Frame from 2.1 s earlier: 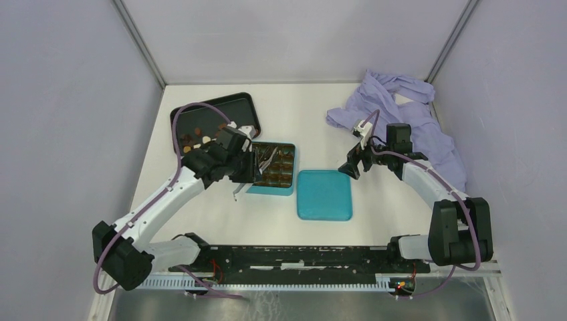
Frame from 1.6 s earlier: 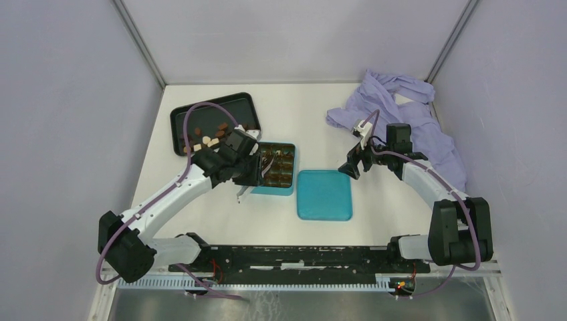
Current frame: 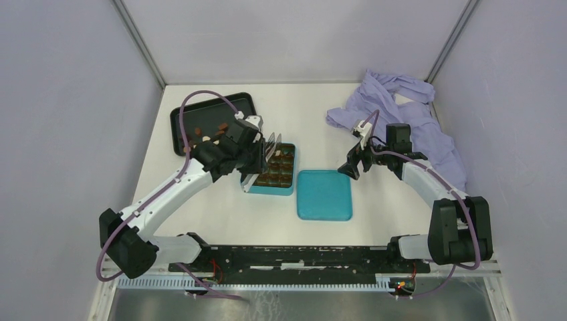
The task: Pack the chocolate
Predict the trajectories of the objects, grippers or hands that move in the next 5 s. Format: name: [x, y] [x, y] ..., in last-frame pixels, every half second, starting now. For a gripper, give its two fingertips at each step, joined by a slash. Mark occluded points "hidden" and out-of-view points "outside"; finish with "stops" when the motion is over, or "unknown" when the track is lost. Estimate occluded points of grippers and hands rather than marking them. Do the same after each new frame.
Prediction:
metal tongs: [261, 163] [257, 146] [224, 140] [218, 141] [213, 141] [212, 141] [212, 140] [212, 140] [212, 139] [214, 139] [220, 140]
robot's left gripper: [259, 167]/[267, 167] [254, 149]/[261, 149] [221, 146]/[229, 144] [212, 156]/[220, 154] [209, 154]/[217, 153] [207, 156]/[216, 154] [208, 155]/[218, 153] [210, 156]/[218, 154] [211, 154]/[218, 152] [211, 150]/[219, 149] [218, 146]/[225, 145]

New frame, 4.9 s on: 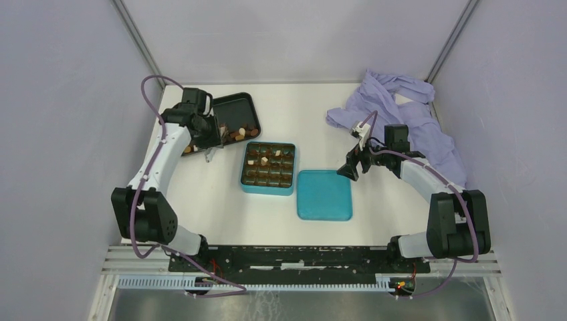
metal tongs: [217, 140] [228, 139] [253, 153] [267, 164] [265, 166] [265, 166] [265, 167] [265, 168] [265, 167] [261, 160] [256, 151]
pale chocolate piece: hidden [245, 120] [277, 137] [292, 152] [289, 154] [288, 155] [288, 156] [288, 160] stops
robot's left gripper: [214, 148]/[222, 146] [227, 145]/[234, 144] [257, 161]/[264, 162] [263, 170]/[270, 171] [262, 171]/[268, 172] [261, 171]/[268, 172] [261, 172]/[268, 173] [261, 172]/[268, 174] [261, 172]/[268, 174] [260, 166]/[266, 168] [254, 157]/[260, 158]

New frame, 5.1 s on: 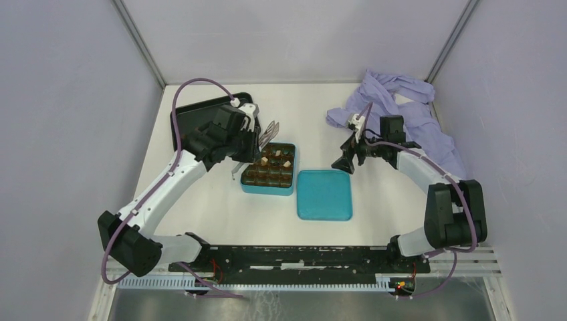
metal tongs: [256, 150] [252, 145] [247, 140] [247, 139] [247, 139] [237, 134] [227, 129] [221, 125] [218, 124] [215, 123] [210, 125]
teal chocolate box: [268, 168] [268, 168] [268, 168] [273, 165] [280, 161] [283, 158] [287, 156] stops
pale chocolate piece: [287, 164] [287, 164] [287, 164] [292, 162] [298, 159] [302, 157] [305, 156] stops
robot's left gripper: [254, 155]/[260, 156] [248, 146]/[255, 147] [244, 144]/[251, 144] [245, 144]/[252, 144] [245, 144]/[251, 145] [241, 148]/[248, 148] [219, 136]/[226, 136] [216, 137]/[223, 138] [213, 135]/[220, 136] [209, 134]/[218, 135] [206, 136]/[216, 137]
robot's right gripper: [331, 165]/[339, 148] [296, 148]/[299, 127] [290, 153]/[300, 137] [294, 146]/[306, 134] [306, 140]/[317, 130] [314, 139]/[327, 124] [320, 154]/[328, 136] [321, 158]/[329, 141] stops

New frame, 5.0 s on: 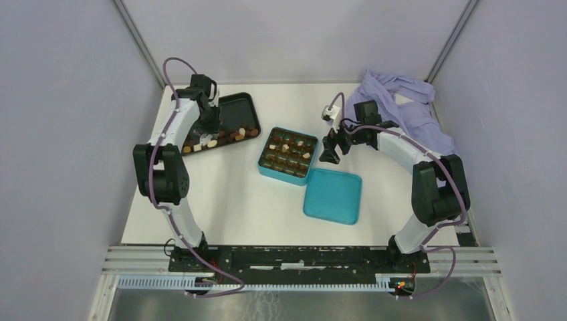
metal tongs: [210, 125] [209, 125] [208, 126] [210, 125] [212, 127] [213, 128] [217, 129] [220, 131] [223, 132] [226, 134] [232, 137]
robot's left gripper: [206, 136]/[215, 137] [206, 141]/[214, 141] [208, 139]/[214, 139] [209, 136]/[216, 135] [212, 134]/[218, 133] [213, 134]/[219, 132] [216, 135]/[222, 134] [218, 138]/[225, 136] [221, 139]/[227, 137] [225, 140]/[231, 139] [234, 144]/[240, 143]
robot's right gripper: [320, 159]/[328, 142] [320, 159]/[328, 142] [320, 159]/[327, 142] [320, 159]/[327, 142] [319, 158]/[327, 142] [312, 139]/[320, 123] [305, 142]/[311, 128] [311, 140]/[313, 135] [313, 138]/[313, 138] [317, 136]/[318, 136] [321, 136]/[322, 136]

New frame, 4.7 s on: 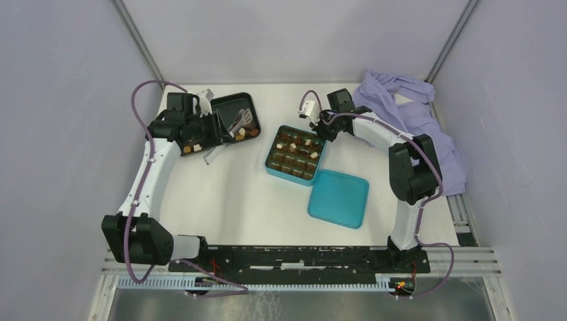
metal tongs: [228, 136] [237, 138] [243, 146] [250, 154] [255, 160] [257, 161] [258, 162] [259, 161] [258, 153] [254, 150] [250, 146]
robot's left gripper: [228, 142]/[234, 141] [237, 144]/[243, 143] [251, 156]/[257, 156] [252, 162]/[258, 162] [256, 167]/[262, 167] [257, 167]/[263, 168] [258, 168]/[265, 168] [257, 168]/[265, 169] [256, 159]/[263, 160] [251, 155]/[259, 156] [246, 150]/[255, 150]
robot's right gripper: [320, 136]/[320, 135] [323, 139]/[323, 139] [324, 137]/[324, 137] [323, 131]/[323, 131] [322, 132]/[322, 132] [322, 133]/[322, 133] [322, 133]/[322, 133] [321, 134]/[322, 133] [323, 136]/[323, 136] [320, 140]/[323, 134] [321, 140]/[329, 122]

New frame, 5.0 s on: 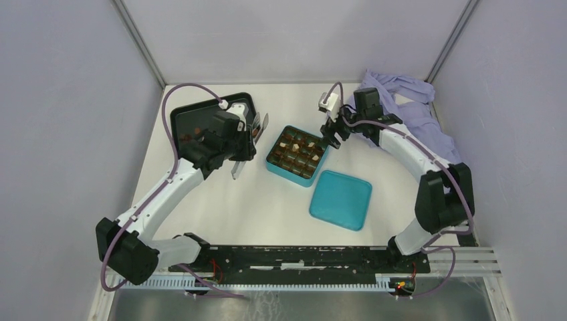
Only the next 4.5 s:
metal tongs: [250, 145] [248, 144] [243, 145] [234, 140] [233, 132] [234, 130] [234, 133] [234, 135] [234, 132] [233, 129]
robot's left gripper: [246, 150]/[255, 150] [245, 147]/[252, 148] [239, 149]/[248, 149] [230, 145]/[238, 144] [230, 137]/[238, 136] [231, 137]/[239, 136] [231, 139]/[240, 139] [233, 141]/[240, 141] [232, 137]/[239, 137] [230, 131]/[237, 131]
robot's right gripper: [321, 140]/[330, 122] [331, 160]/[339, 140] [332, 172]/[339, 151] [332, 175]/[339, 154] [331, 174]/[339, 154] [331, 172]/[338, 153] stops

